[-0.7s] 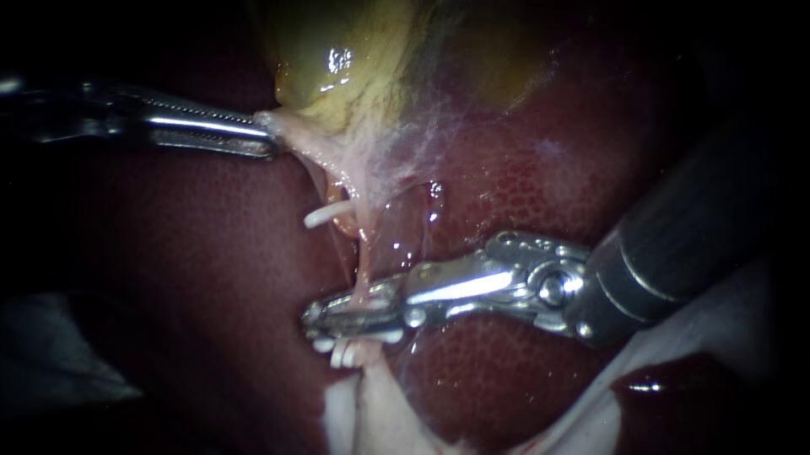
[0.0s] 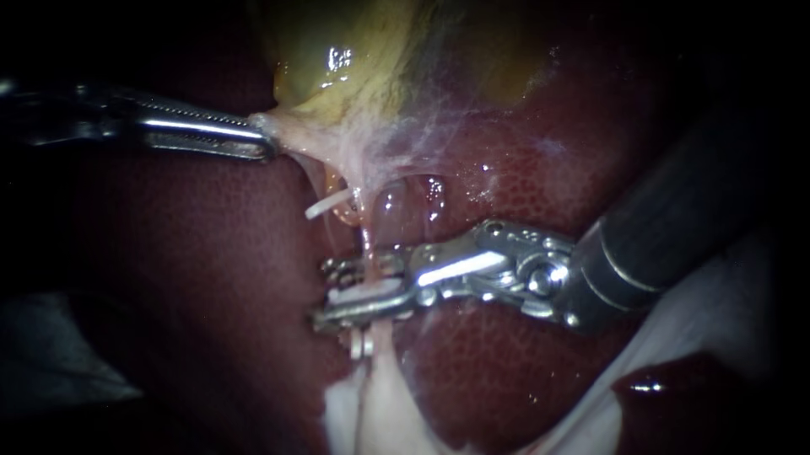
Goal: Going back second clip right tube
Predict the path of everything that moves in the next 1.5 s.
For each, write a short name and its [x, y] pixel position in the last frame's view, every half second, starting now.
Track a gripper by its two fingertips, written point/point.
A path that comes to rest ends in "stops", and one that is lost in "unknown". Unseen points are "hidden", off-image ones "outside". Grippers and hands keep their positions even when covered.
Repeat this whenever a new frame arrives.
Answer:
right gripper: [323, 268]/[314, 324] [378, 242]/[369, 305] [436, 217]/[428, 288] [491, 202]/[482, 282]

